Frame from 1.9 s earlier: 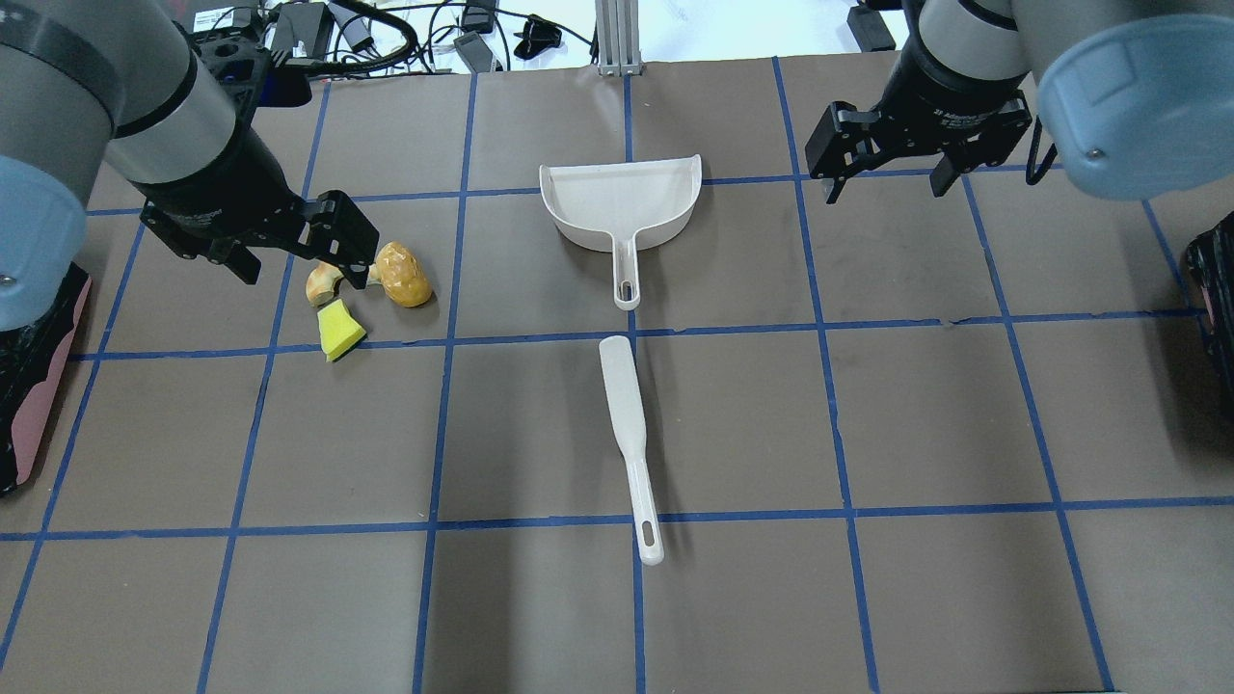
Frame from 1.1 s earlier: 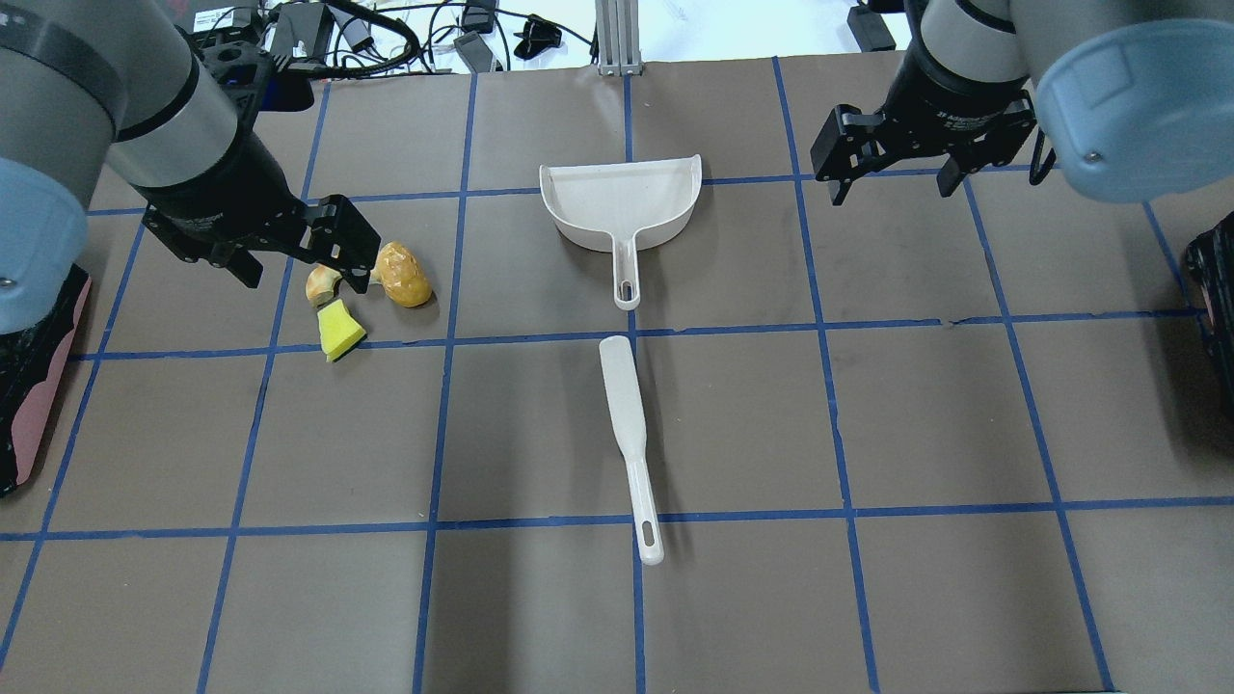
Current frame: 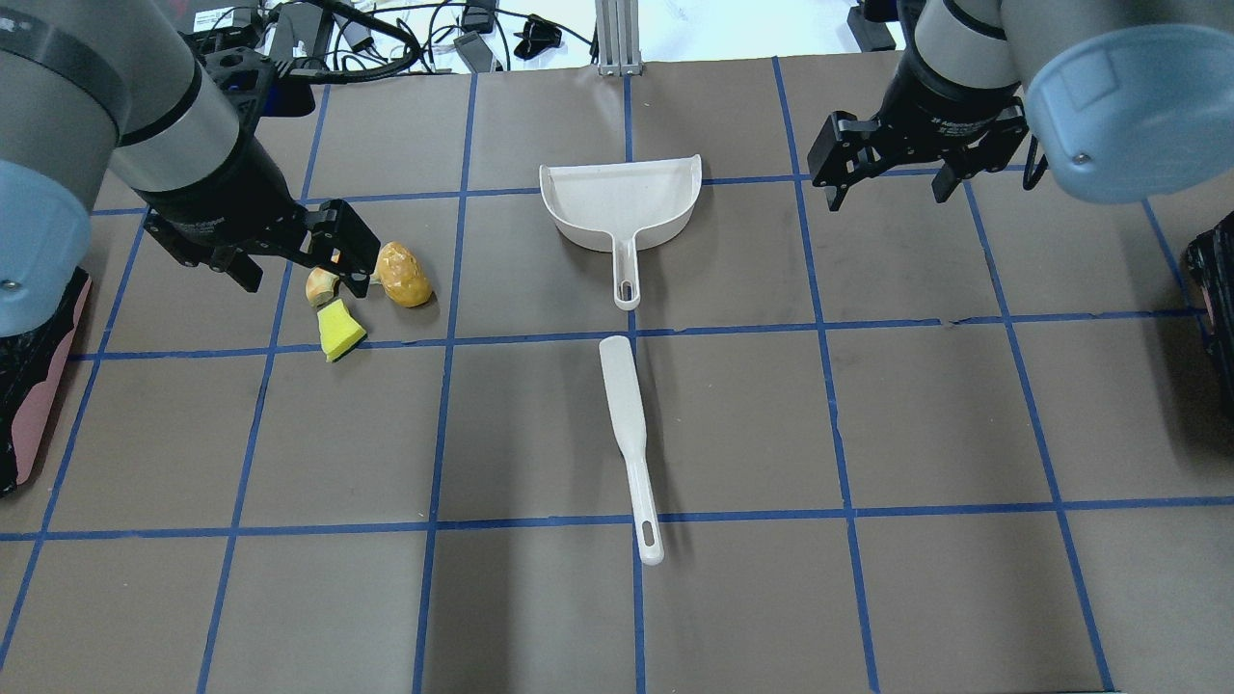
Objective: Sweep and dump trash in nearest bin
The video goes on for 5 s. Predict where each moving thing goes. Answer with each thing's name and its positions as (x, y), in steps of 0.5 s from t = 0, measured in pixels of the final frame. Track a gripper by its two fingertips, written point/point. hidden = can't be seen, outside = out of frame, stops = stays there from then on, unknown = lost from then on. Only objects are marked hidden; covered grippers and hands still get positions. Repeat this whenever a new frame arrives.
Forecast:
white dustpan: (621, 214) (621, 214) (621, 214) (621, 214) (621, 214) (621, 214) (621, 214) (624, 211) (633, 203) (575, 164) (482, 110)
white hand brush: (630, 441) (630, 441) (630, 441) (630, 441) (630, 441) (630, 441) (630, 441) (630, 442) (627, 445) (626, 418) (625, 378)
robot's left gripper: (265, 286)/(364, 290) (272, 283)/(369, 286) (326, 245)/(413, 245) (396, 180)/(477, 173) (520, 195)/(596, 188) (581, 227)/(652, 222) (598, 272)/(667, 270) (613, 296)/(655, 295) (620, 295)/(646, 295) (580, 236)/(607, 237) (408, 188)/(433, 192)
robot's right gripper: (835, 202)/(933, 195) (818, 217)/(915, 212) (720, 300)/(812, 289) (658, 381)/(746, 365) (603, 440)/(686, 421) (603, 468)/(678, 450) (597, 484)/(668, 468) (604, 495)/(653, 484) (621, 497)/(642, 492) (628, 484)/(649, 479) (626, 433)/(649, 429)

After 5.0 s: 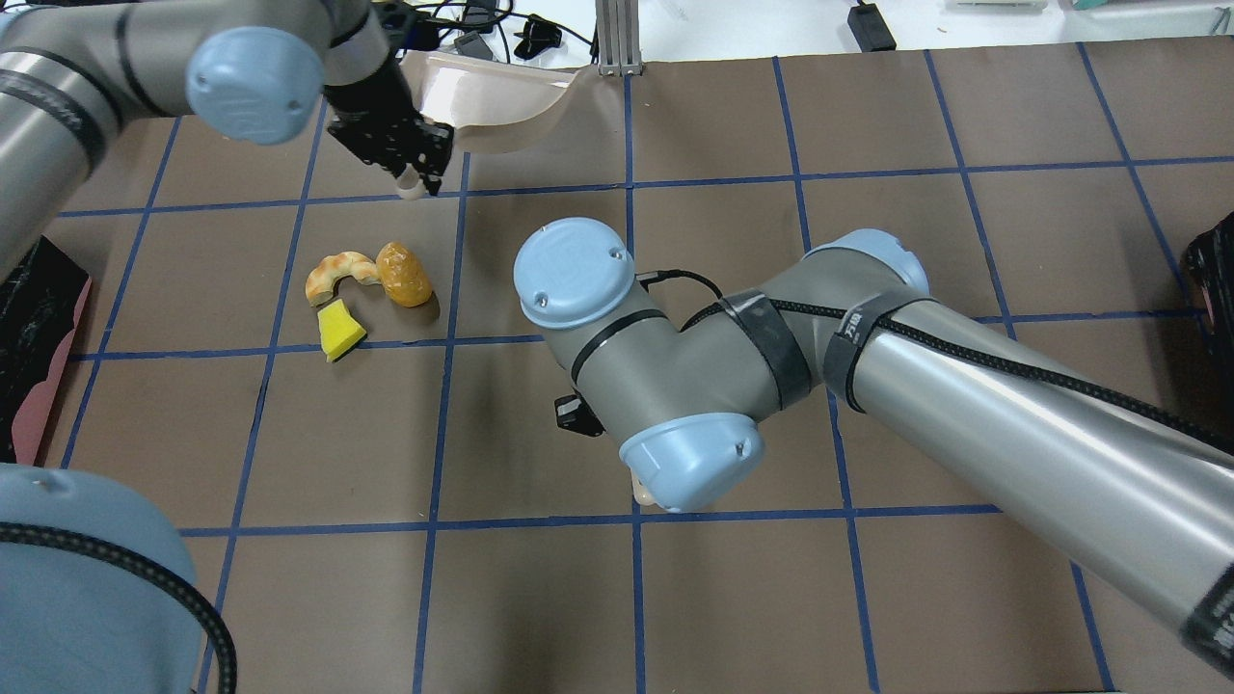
white dustpan: (482, 110) (295, 148) (208, 218) (193, 272) (206, 297) (214, 301) stops
white hand brush: (625, 378) (620, 308) (597, 267) (565, 253) (533, 261) (480, 268) (445, 282) (415, 300) (376, 304) (331, 308) (279, 304)
yellow sponge piece: (339, 330) (339, 330) (339, 330) (339, 330) (339, 330) (339, 330) (339, 330) (338, 333) (329, 336) (302, 338) (283, 339)
robot's left gripper: (408, 188)/(433, 192) (165, 216)/(184, 226) (33, 258)/(37, 278) (40, 276)/(36, 299) (62, 281)/(53, 303) (79, 286)/(71, 307) (87, 285)/(78, 307) stops
robot's right gripper: (626, 433)/(649, 429) (625, 368)/(648, 364) (589, 327)/(611, 325) (555, 316)/(576, 315) (505, 323)/(526, 323) (451, 327)/(470, 328) (420, 335)/(439, 337) (390, 353)/(409, 356) (345, 353)/(365, 357) (302, 359)/(322, 363) (244, 350)/(266, 356)

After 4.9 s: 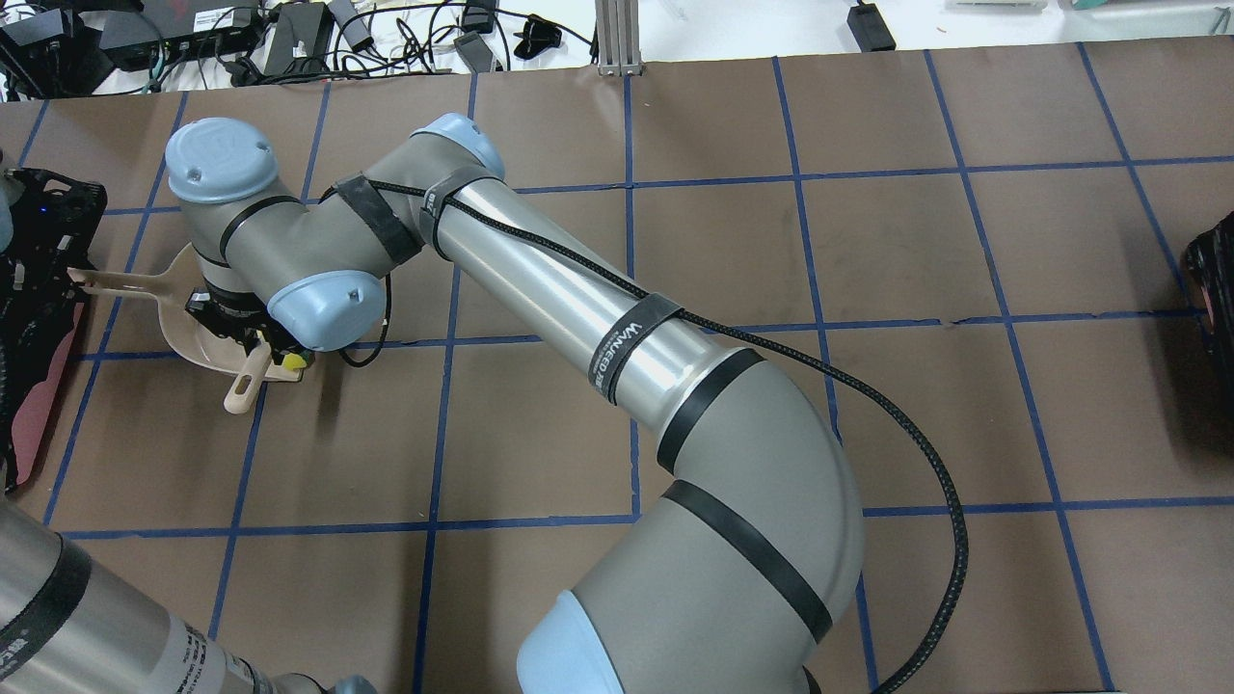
white dustpan: (220, 299) (220, 299) (220, 299) (234, 294) (259, 278) (260, 254) (167, 208) (43, 215) hidden hidden hidden
white hand brush: (289, 305) (256, 300) (239, 282) (280, 246) (384, 217) (476, 222) (541, 244) (586, 305) (607, 355) (622, 400) (632, 434)
yellow sponge piece: (287, 341) (275, 333) (274, 331) (287, 324) (311, 305) (310, 276) (221, 219) (71, 224) hidden hidden hidden
golden-brown bread roll: hidden hidden hidden hidden (312, 241) (298, 223) (199, 170) (45, 175) hidden hidden hidden
small croissant: hidden hidden hidden hidden (332, 218) (319, 200) (222, 147) (62, 147) hidden hidden hidden
robot's left gripper: (93, 282)/(84, 303) (93, 281)/(85, 302) (93, 281)/(85, 302) (102, 278)/(94, 299) (136, 271)/(130, 293) (138, 276)/(135, 297) (24, 255)/(24, 275) outside outside outside outside
robot's right gripper: (258, 353)/(280, 358) (215, 349)/(239, 354) (170, 337)/(196, 344) (242, 295)/(267, 301) (365, 252)/(388, 256) (460, 262)/(481, 263) (523, 298)/(545, 299) (573, 360)/(595, 362) (608, 428)/(630, 429) (624, 468)/(645, 468) (625, 478)/(646, 477)

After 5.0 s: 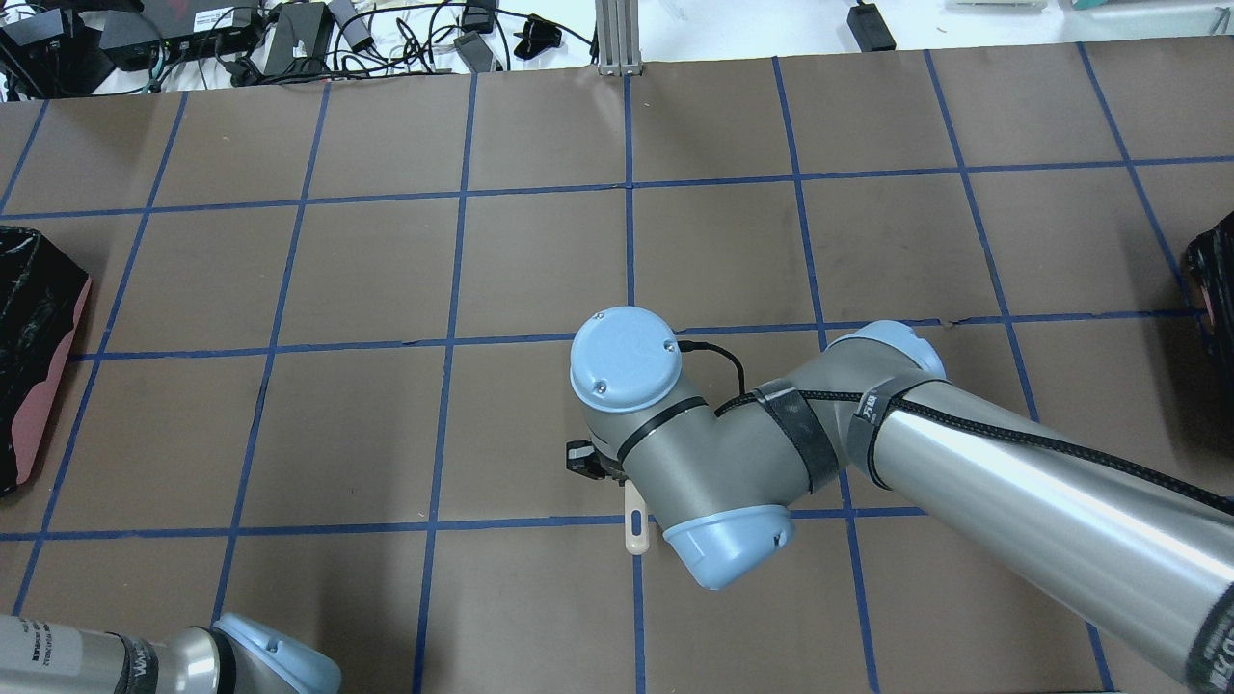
white dustpan: hidden hidden hidden hidden (37, 177) (118, 99) (239, 80) (359, 62) (467, 98) (571, 150) (623, 178)
robot's left gripper: outside outside outside outside outside outside (107, 119)/(135, 127) (270, 121)/(299, 124) (430, 168)/(458, 170) (541, 227)/(568, 227) (596, 260)/(623, 260)
robot's right gripper: (625, 478)/(646, 477) (629, 490)/(651, 489) (622, 488)/(655, 486) (597, 477)/(669, 473) (585, 458)/(662, 455) (575, 426)/(655, 423) (587, 349)/(673, 340) (693, 272)/(785, 257) (794, 241)/(893, 225) (816, 239)/(919, 220) (815, 242)/(918, 223)

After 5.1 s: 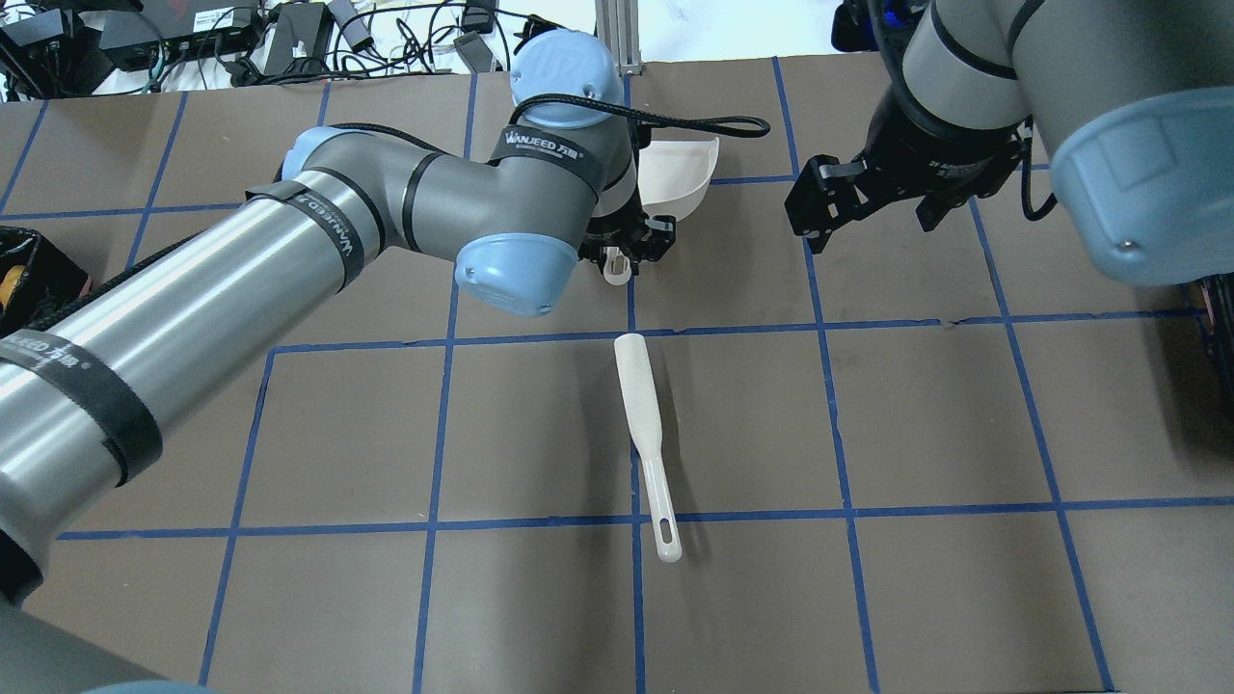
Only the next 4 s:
white dustpan: (634, 185) (654, 214) (654, 233) stops
robot's left gripper: (610, 269)/(637, 269) (629, 298)/(656, 299) (627, 316)/(654, 318) (637, 320)/(668, 319) (567, 281)/(641, 270) (407, 213)/(484, 199) (236, 185)/(327, 174) (223, 213)/(323, 202) (261, 226)/(362, 215)

